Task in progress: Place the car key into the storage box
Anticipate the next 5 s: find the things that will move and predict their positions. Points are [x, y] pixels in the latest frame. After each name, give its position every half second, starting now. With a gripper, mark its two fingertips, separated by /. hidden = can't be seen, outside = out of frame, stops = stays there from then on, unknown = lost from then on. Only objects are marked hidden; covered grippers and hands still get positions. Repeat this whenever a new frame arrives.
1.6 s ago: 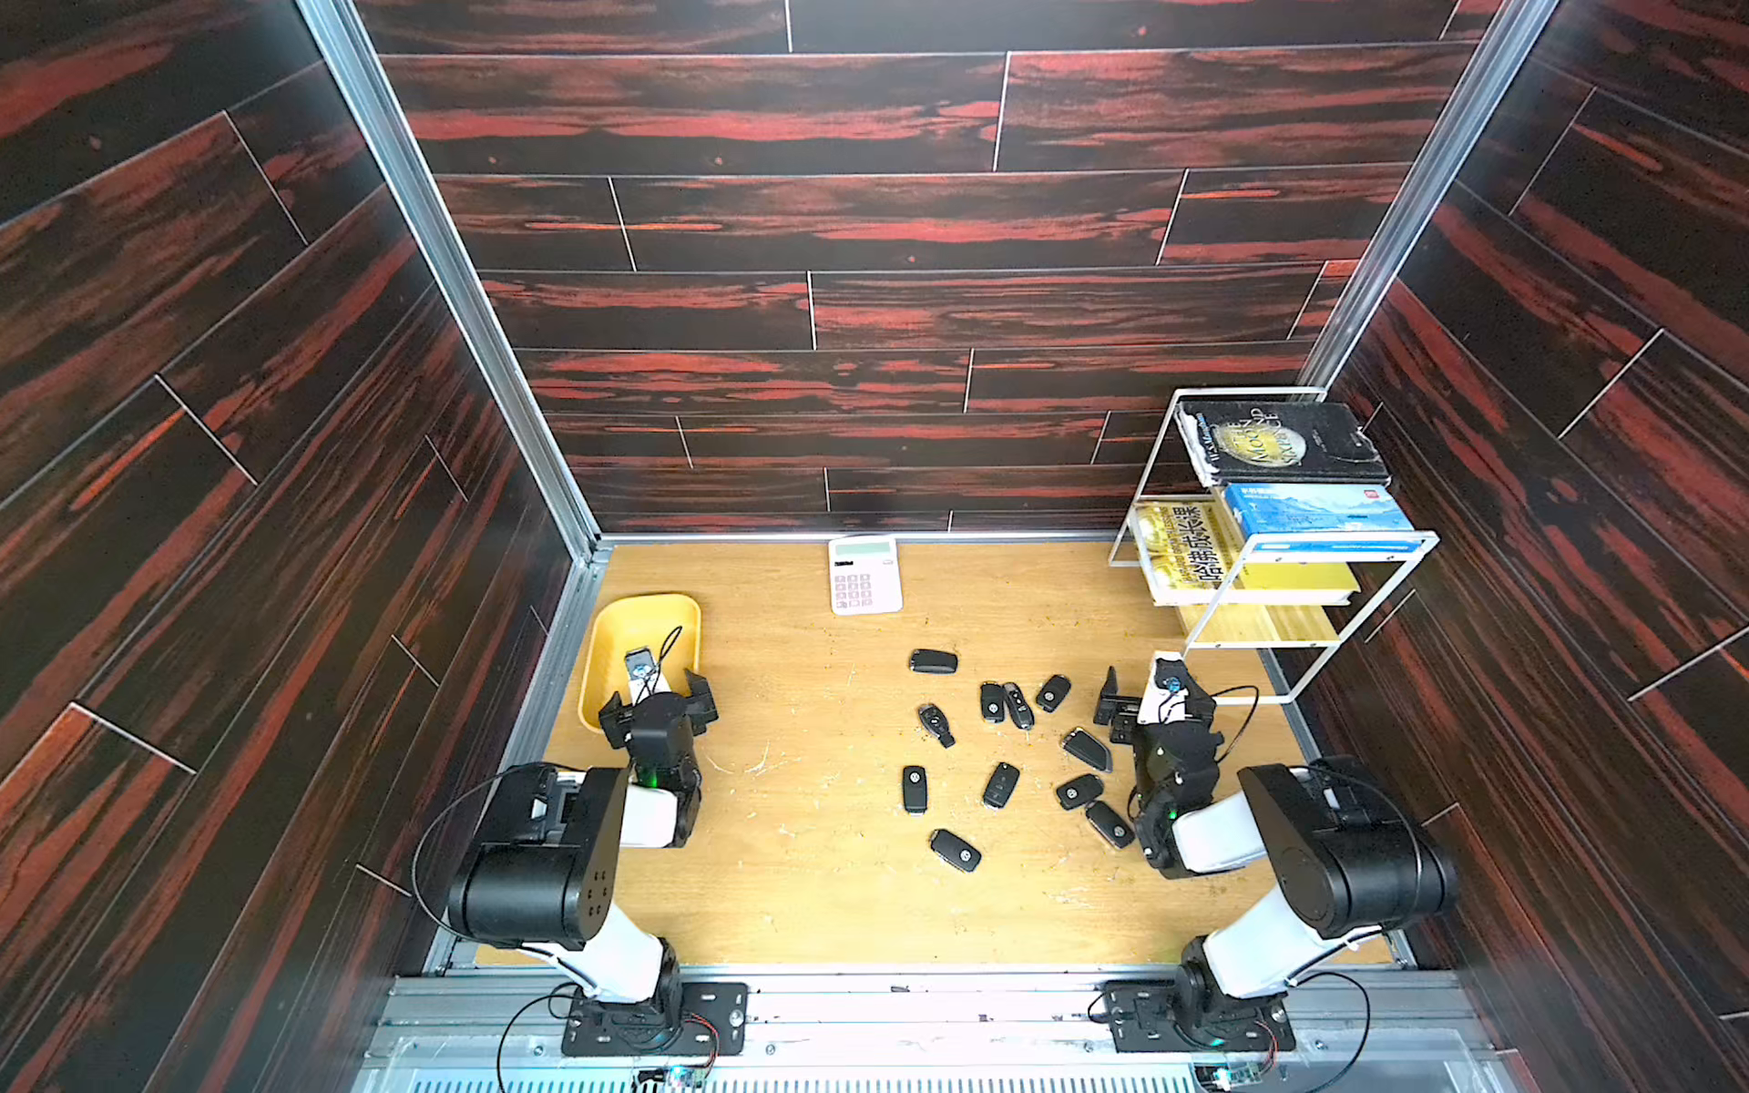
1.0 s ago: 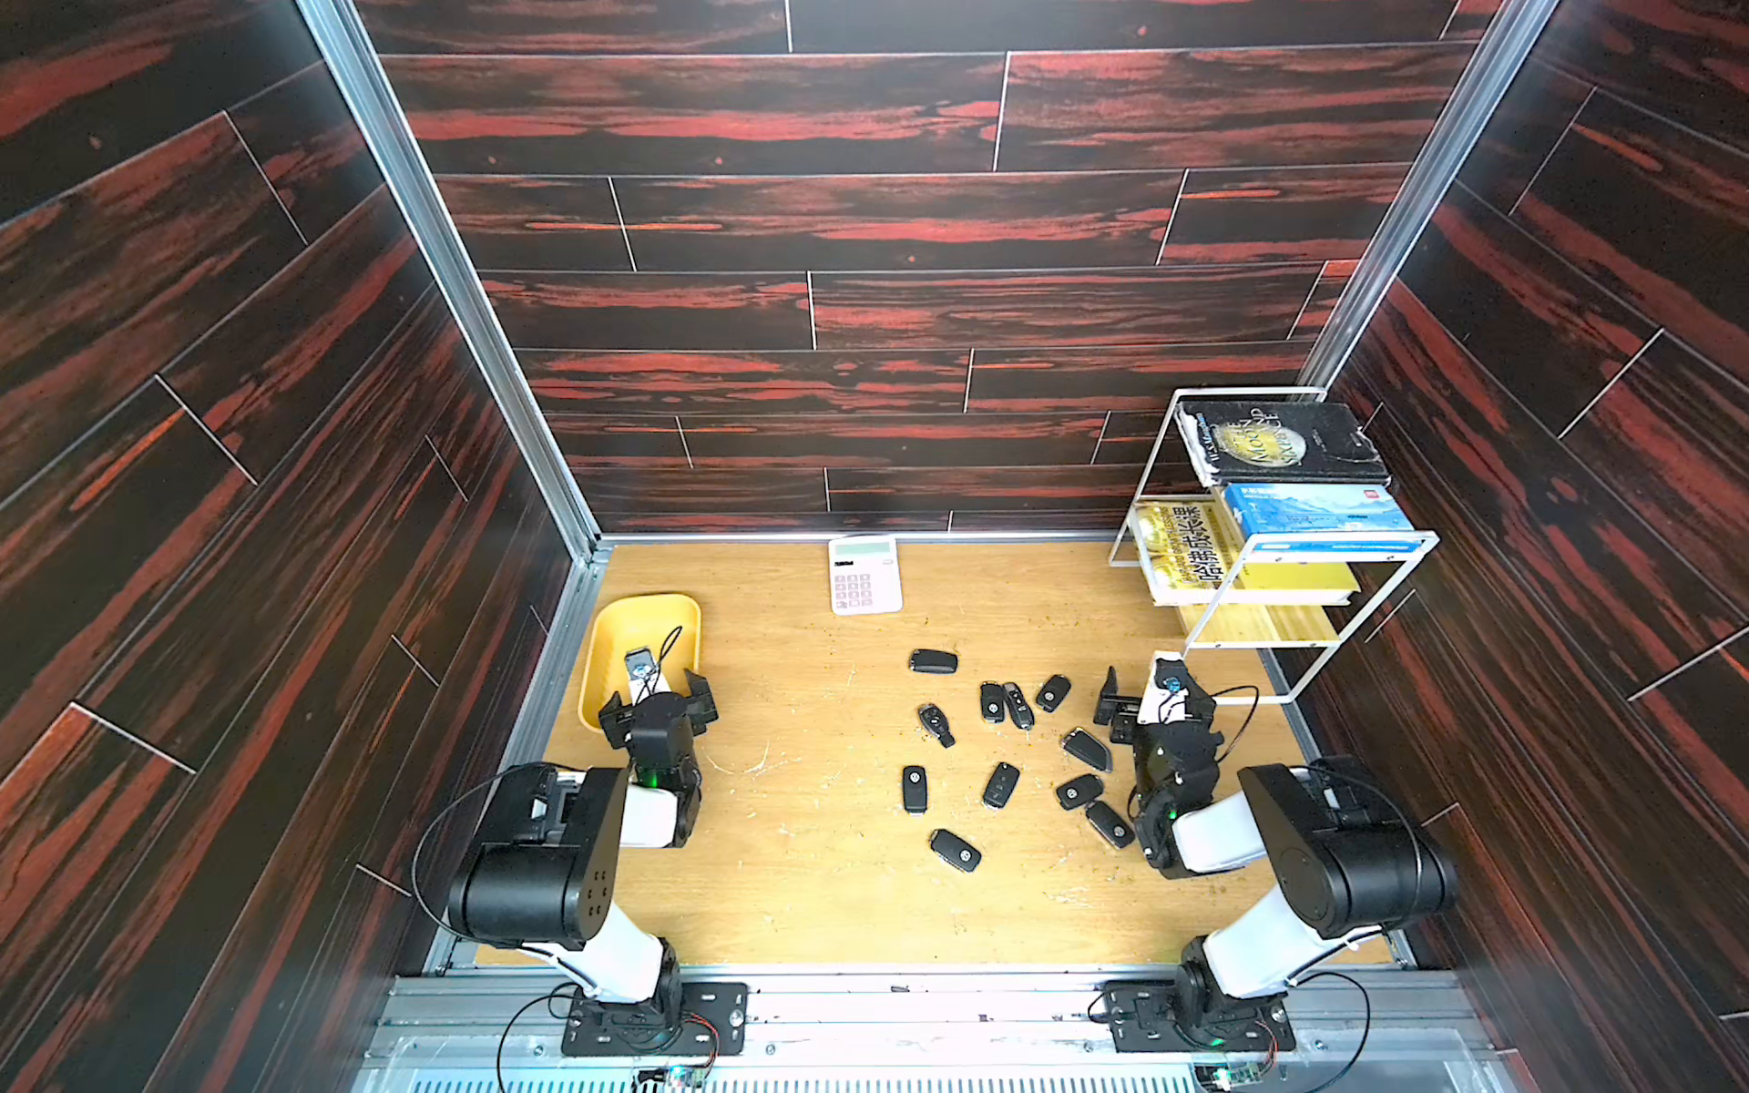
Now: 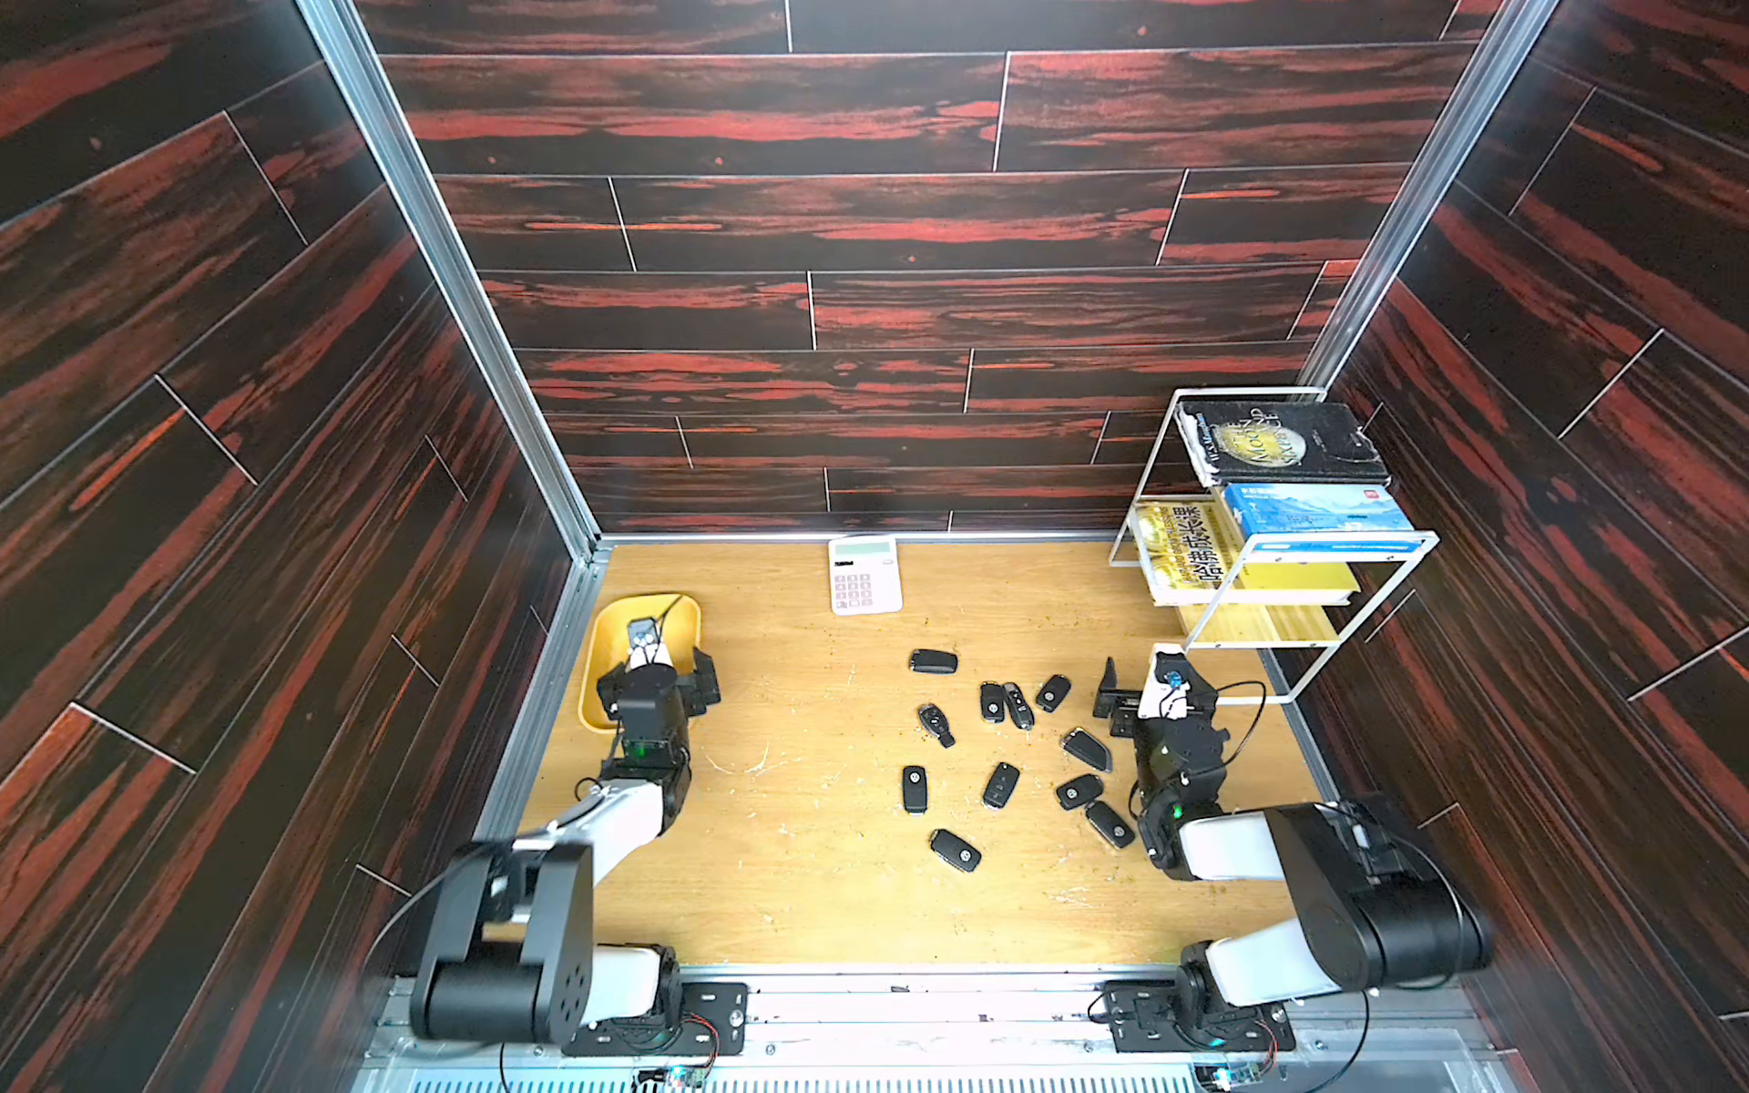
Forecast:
slim black car key: [935, 724] [935, 724] [935, 724] [935, 724] [935, 724] [935, 724] [935, 724] [935, 724] [931, 721] [918, 701] [901, 667]
robot's left gripper: [625, 667]/[694, 653] [601, 604]/[676, 578] [667, 635]/[724, 608] [674, 652]/[728, 630] [648, 685]/[715, 657] [629, 690]/[692, 656] [624, 685]/[686, 648] [633, 698]/[691, 658] [649, 694]/[703, 653] [654, 646]/[706, 614] [706, 642]/[765, 637]
robot's right gripper: [1109, 661]/[1182, 664] [1083, 570]/[1158, 571] [1047, 583]/[1112, 581] [986, 657]/[1043, 657] [943, 664]/[993, 656] [921, 700]/[964, 687] [915, 722]/[953, 707] [922, 726]/[950, 714] [921, 723]/[943, 714] [902, 697]/[924, 689] [890, 660]/[911, 657]

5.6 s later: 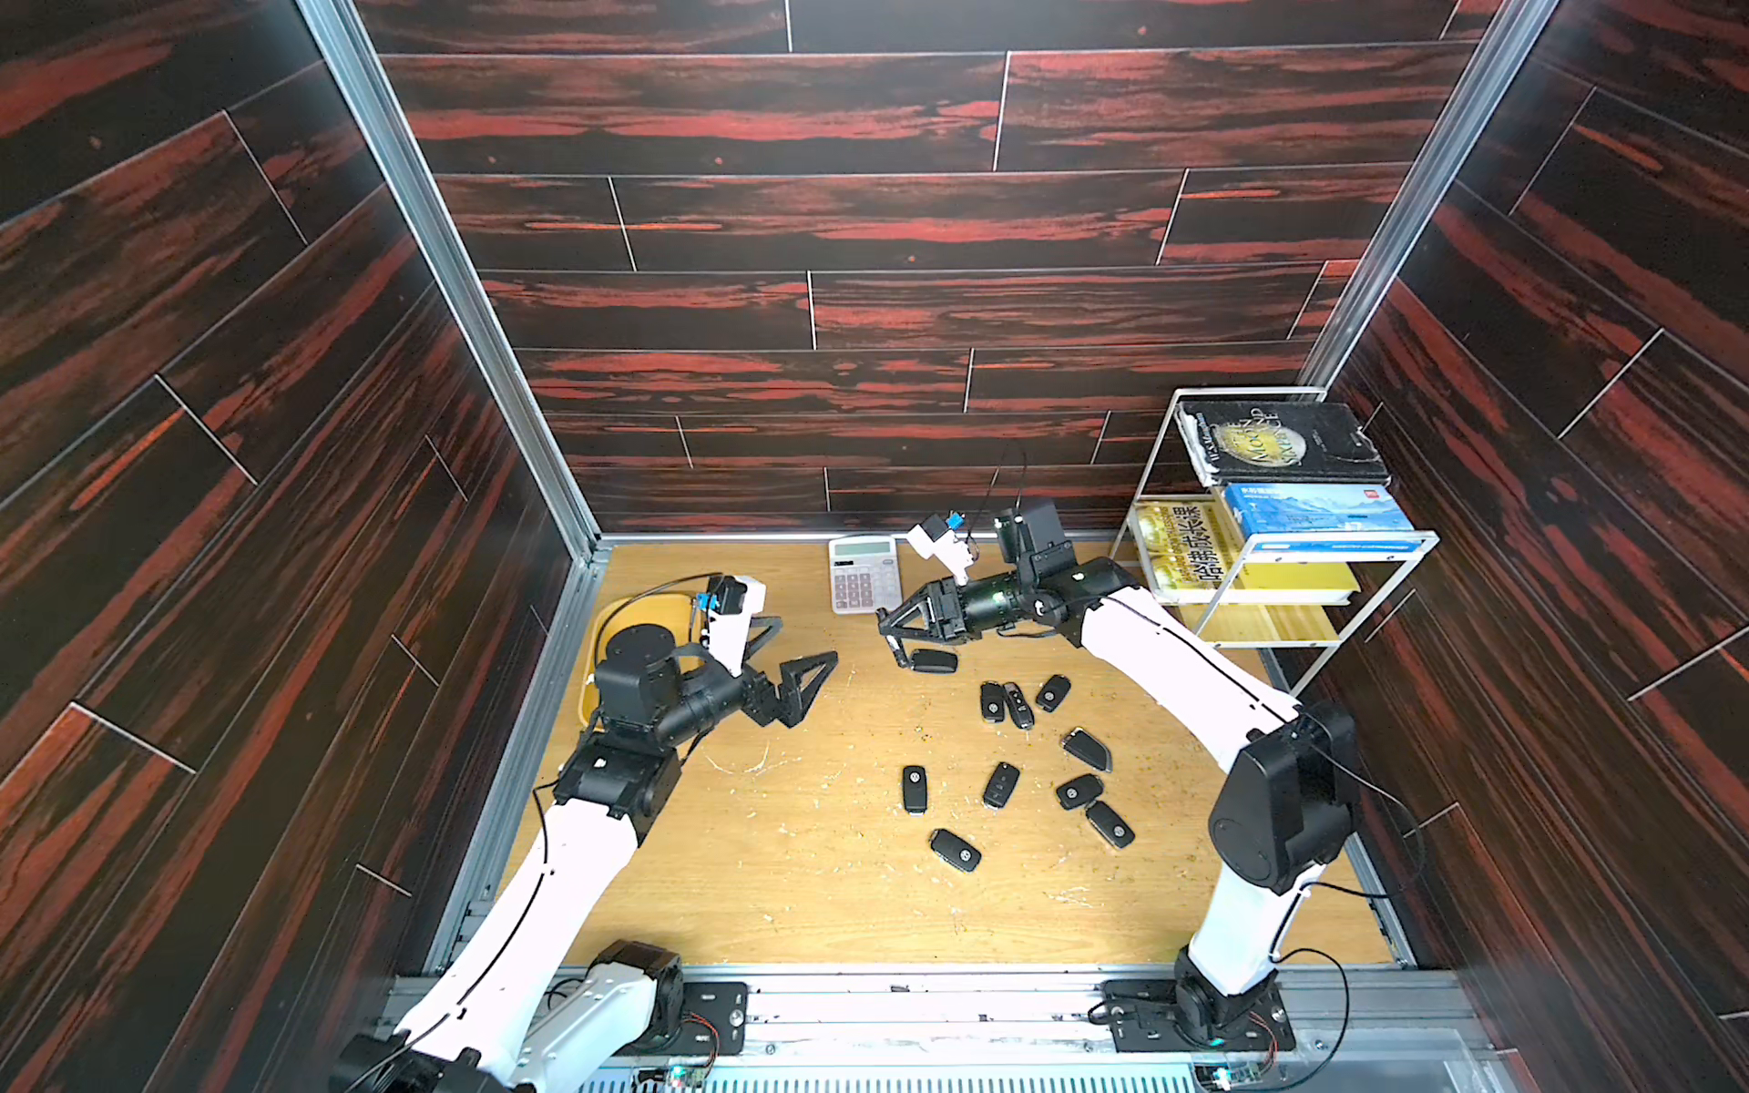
slim black car key: [891, 637] [887, 636] [892, 646] [901, 635] [913, 618] [914, 603] [909, 608] stops
robot's left gripper: [780, 622]/[833, 655] [809, 646]/[853, 692] [858, 627]/[896, 683] [855, 615]/[901, 657] [853, 621]/[905, 637] [854, 655]/[893, 659] [877, 648]/[918, 654] [881, 638]/[917, 641] [897, 632]/[922, 632] [901, 636]/[921, 637] [889, 627]/[911, 631]
robot's right gripper: [882, 627]/[891, 630] [880, 626]/[885, 630] [882, 635]/[888, 641] [895, 619]/[903, 621] [910, 623]/[923, 623] [908, 586]/[922, 586] [896, 597]/[911, 596] [895, 603]/[912, 602] [899, 604]/[916, 603] [895, 597]/[911, 600] [890, 593]/[904, 597]

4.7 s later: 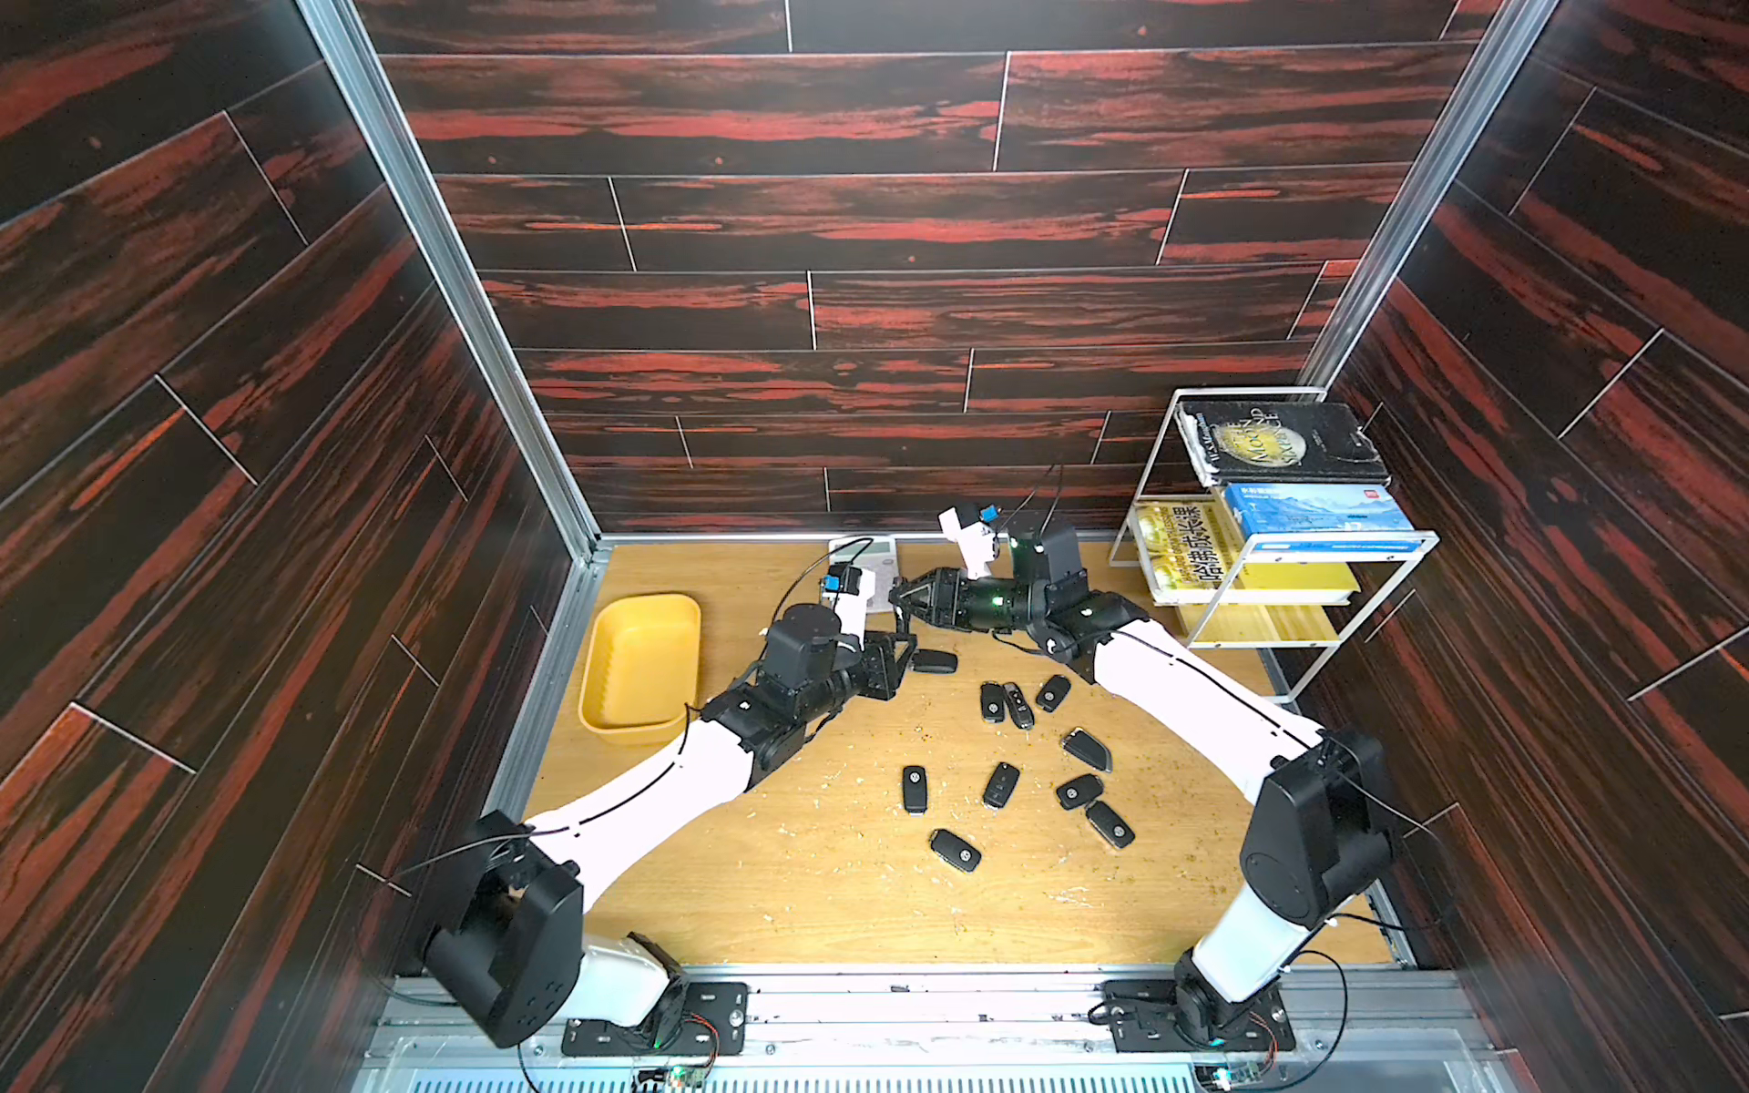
slim black car key: [902, 612] [899, 607] [899, 608] [899, 613] [898, 615] [895, 615] [878, 610] [787, 607] [708, 613] [677, 619] [674, 622]
robot's left gripper: [894, 637]/[915, 639] [890, 627]/[911, 631] [890, 621]/[913, 625] [895, 623]/[916, 627] [899, 626]/[909, 628] [900, 626]/[910, 628] [882, 629]/[892, 630] [775, 632]/[785, 631] [697, 637]/[707, 633] [663, 647]/[673, 644] [661, 667]/[671, 664]
robot's right gripper: [892, 595]/[907, 599] [888, 589]/[902, 594] [888, 598]/[902, 603] [888, 598]/[902, 604] [889, 598]/[903, 603] [883, 596]/[906, 606] [868, 565]/[898, 577] [884, 566]/[916, 579] [901, 610]/[933, 624] [905, 635]/[934, 646] [905, 641]/[933, 651]

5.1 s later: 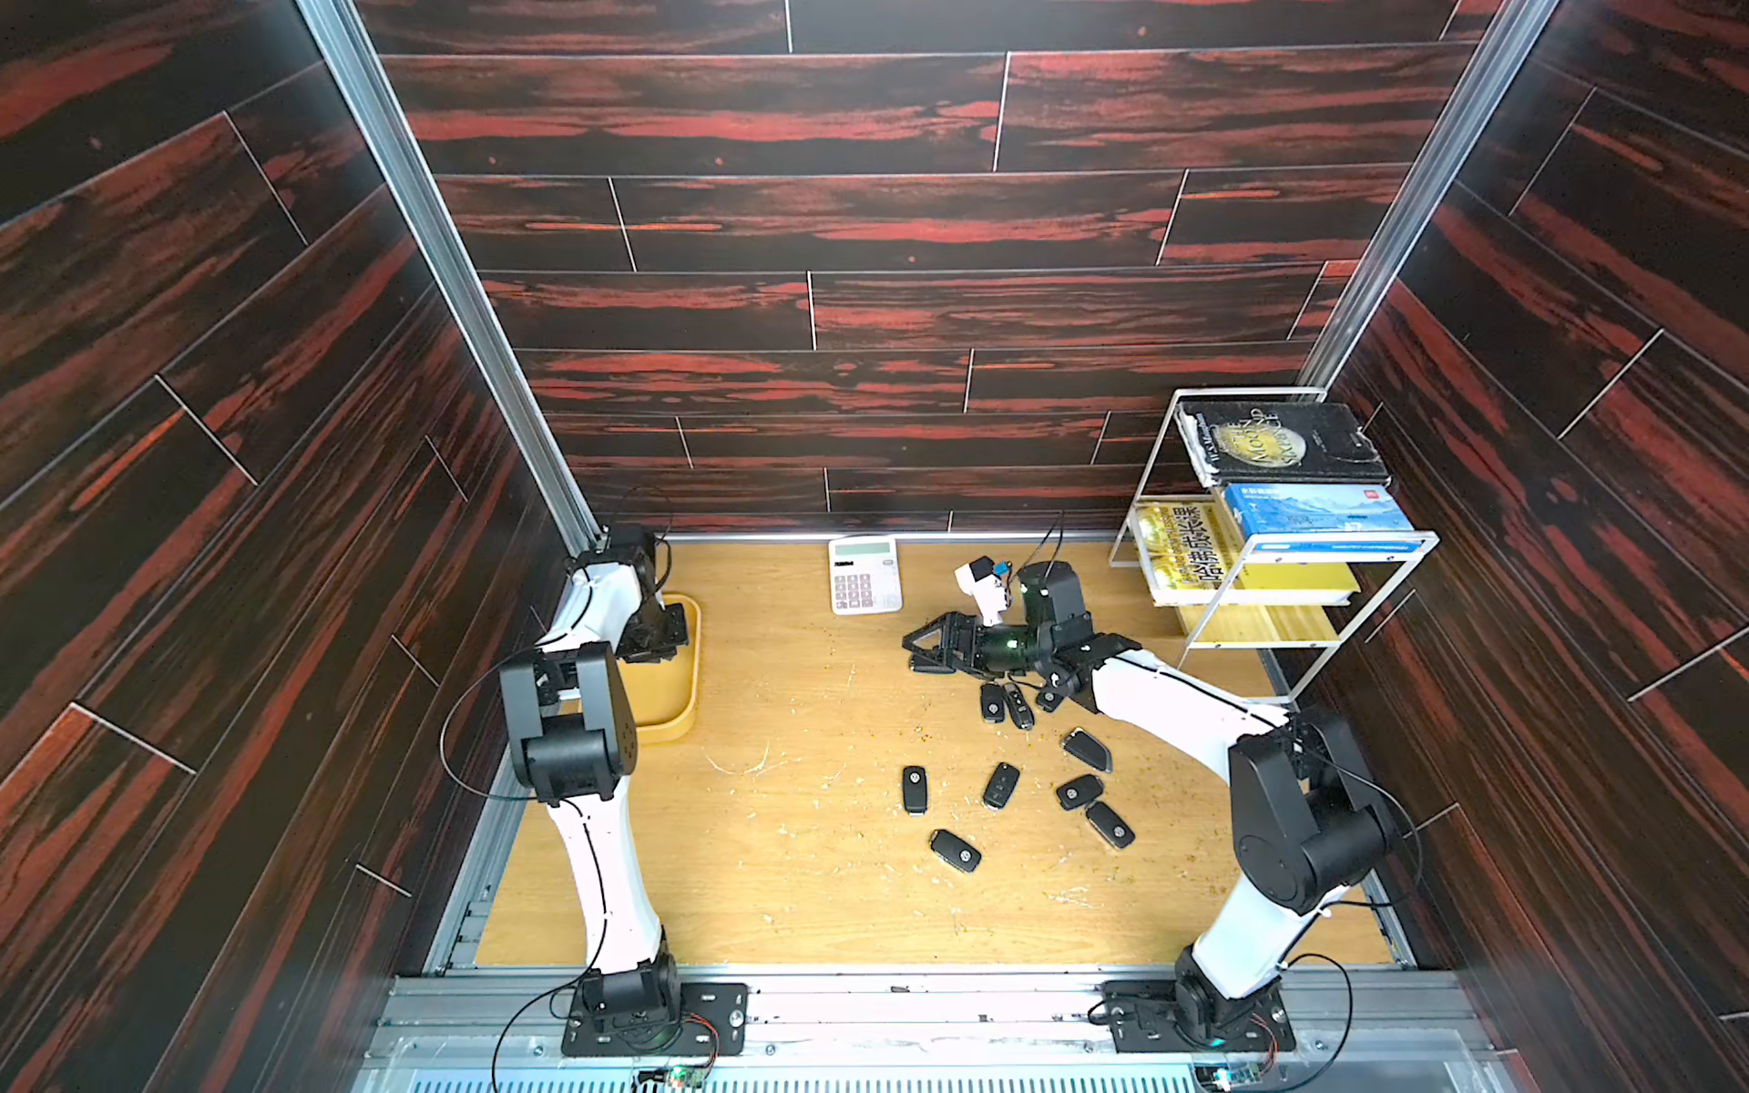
rectangular black car key: [913, 790] [913, 790] [913, 790] [913, 790] [913, 790] [913, 790] [913, 790] [913, 790] [913, 790] [918, 790] [922, 750]
robot's left gripper: [660, 660]/[670, 657] [659, 661]/[671, 659] [647, 672]/[697, 666] [635, 665]/[696, 656] [610, 611]/[677, 586] [683, 617]/[724, 579] [722, 654]/[771, 620] [692, 704]/[750, 674] [682, 717]/[742, 688] [684, 718]/[743, 690] [732, 715]/[778, 692]
robot's right gripper: [905, 641]/[933, 652] [906, 645]/[935, 656] [907, 647]/[936, 658] [907, 646]/[936, 657] [914, 645]/[945, 654] [939, 634]/[978, 640] [955, 683]/[999, 683] [898, 782]/[946, 771] [887, 786]/[929, 780] [897, 786]/[934, 781] [908, 789]/[932, 785]

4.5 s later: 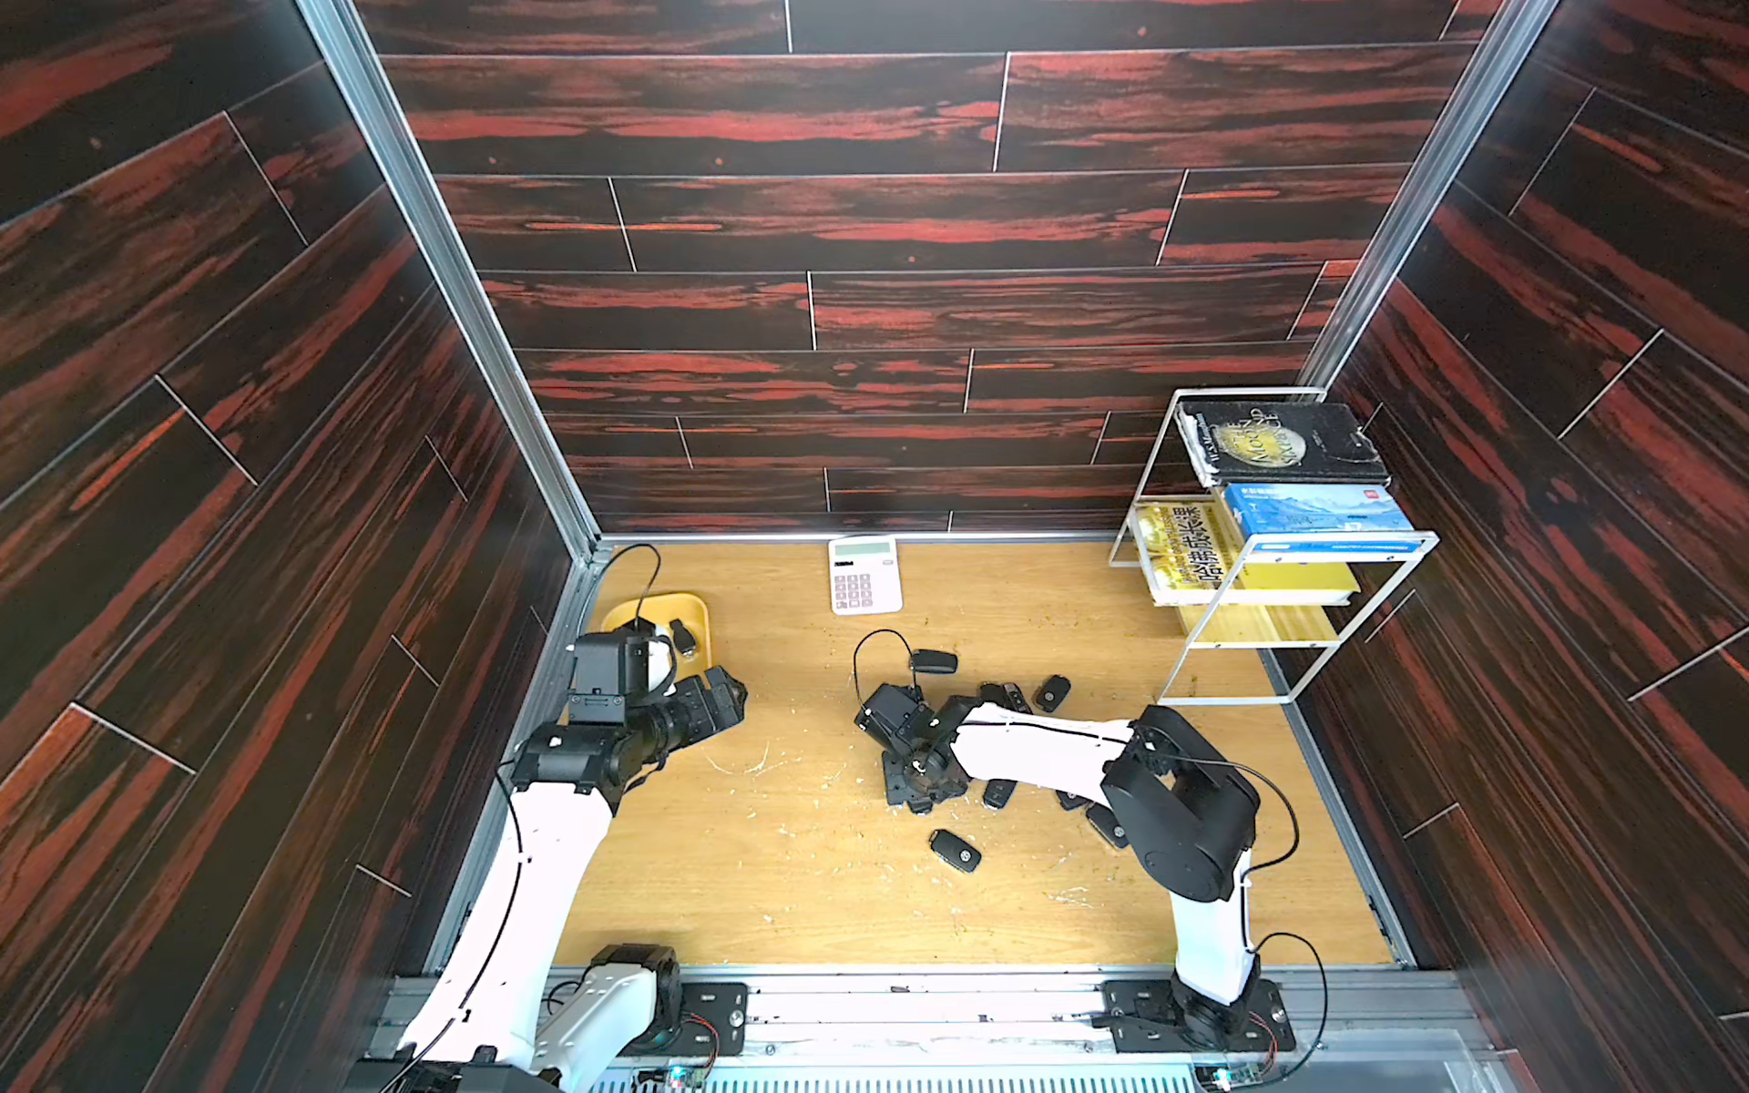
rectangular black car key: [918, 790] [922, 747] [926, 704] [926, 670] [916, 662] [906, 654] [899, 648] [899, 647] [894, 645] [894, 645] [870, 644]
robot's left gripper: [685, 719]/[744, 691] [734, 713]/[780, 691] [758, 684]/[802, 672] [842, 703]/[878, 693] [874, 684]/[918, 690] [878, 656]/[921, 657] [888, 650]/[917, 651] [894, 655]/[914, 655] stops
robot's right gripper: [898, 786]/[934, 782] [908, 790]/[932, 786] [922, 734]/[946, 732] [912, 653]/[934, 655] [895, 623]/[916, 629] [888, 625]/[908, 632] [886, 637]/[906, 645] [886, 637]/[906, 646] [883, 629]/[901, 638] stops

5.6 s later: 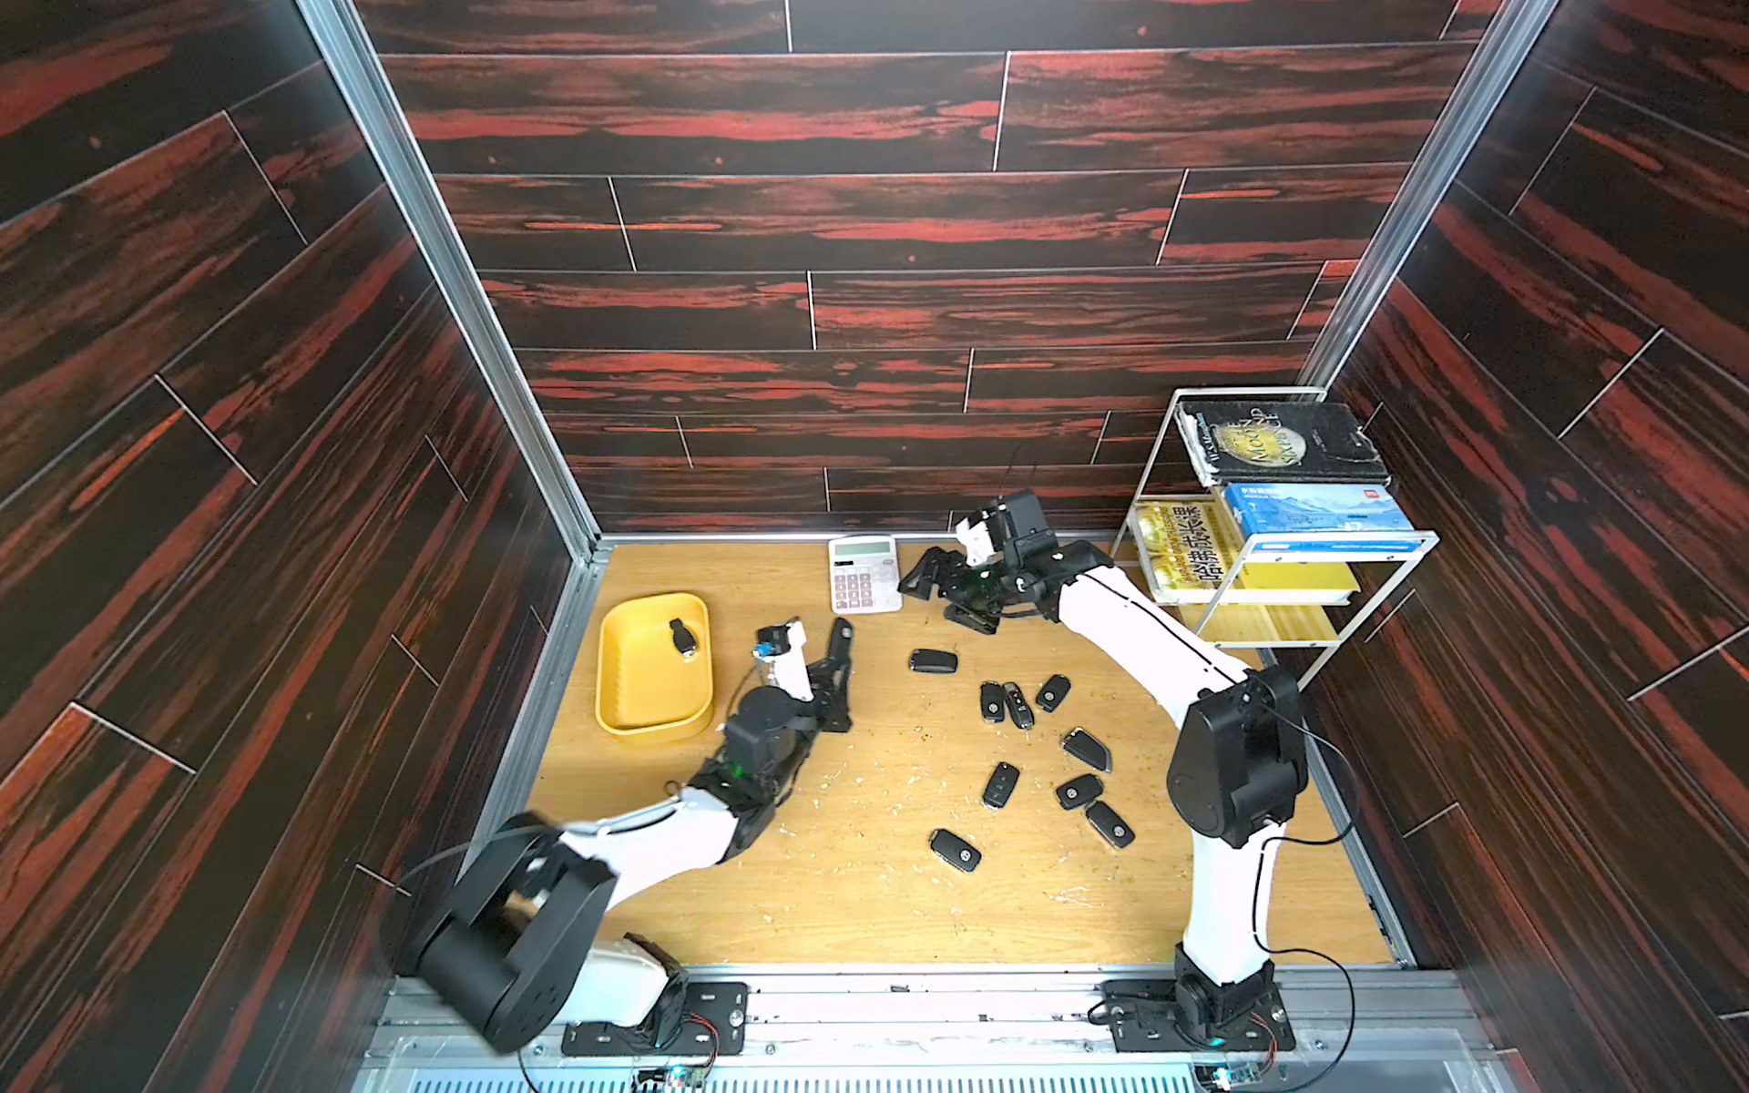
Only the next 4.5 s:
rectangular black car key: [839, 642] [725, 651] [683, 666] [677, 666] [672, 660] [673, 660] [675, 661] [675, 661] hidden hidden
robot's left gripper: [839, 659]/[851, 659] [714, 654]/[726, 650] [664, 677]/[677, 672] [663, 688]/[674, 683] [655, 669]/[666, 665] [648, 676]/[689, 660] [626, 662]/[686, 639] [629, 626]/[687, 589] [672, 676]/[724, 640] [675, 678]/[727, 641]
robot's right gripper: [900, 587]/[945, 613] [919, 627]/[961, 653] [926, 627]/[967, 654] [934, 641]/[974, 668] [938, 653]/[978, 680] [940, 655]/[981, 681] [941, 657]/[982, 682] [967, 674]/[1016, 688] [970, 774]/[1024, 771] [953, 848]/[1003, 819]

